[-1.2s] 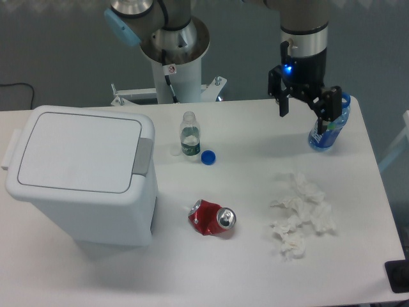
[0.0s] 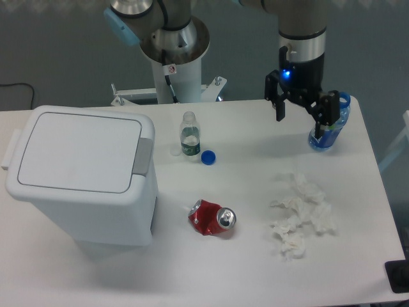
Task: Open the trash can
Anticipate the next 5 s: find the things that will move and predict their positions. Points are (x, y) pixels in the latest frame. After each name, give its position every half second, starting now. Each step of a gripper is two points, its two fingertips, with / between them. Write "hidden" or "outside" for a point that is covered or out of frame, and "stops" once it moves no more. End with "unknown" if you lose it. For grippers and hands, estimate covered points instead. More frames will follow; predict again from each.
gripper: (318, 135)/(283, 119) (302, 144)/(263, 131) (285, 153)/(242, 144) (269, 159)/(222, 155) (253, 159)/(205, 159) (223, 161)/(175, 161) (205, 156)/(158, 156) (201, 157)/(154, 156) (199, 159)/(153, 157) stops

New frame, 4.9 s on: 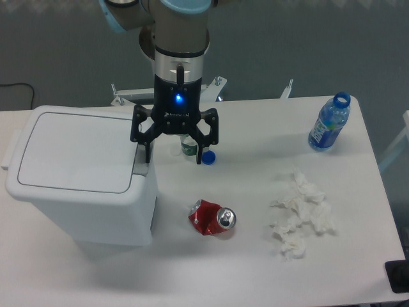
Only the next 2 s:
white trash can lid: (79, 152) (67, 140) (36, 117) (22, 122) (22, 122)
gripper: (197, 160)/(151, 159) (197, 161)/(151, 160) (198, 161)/(152, 160) (219, 154)/(170, 154) (244, 154)/(195, 151)

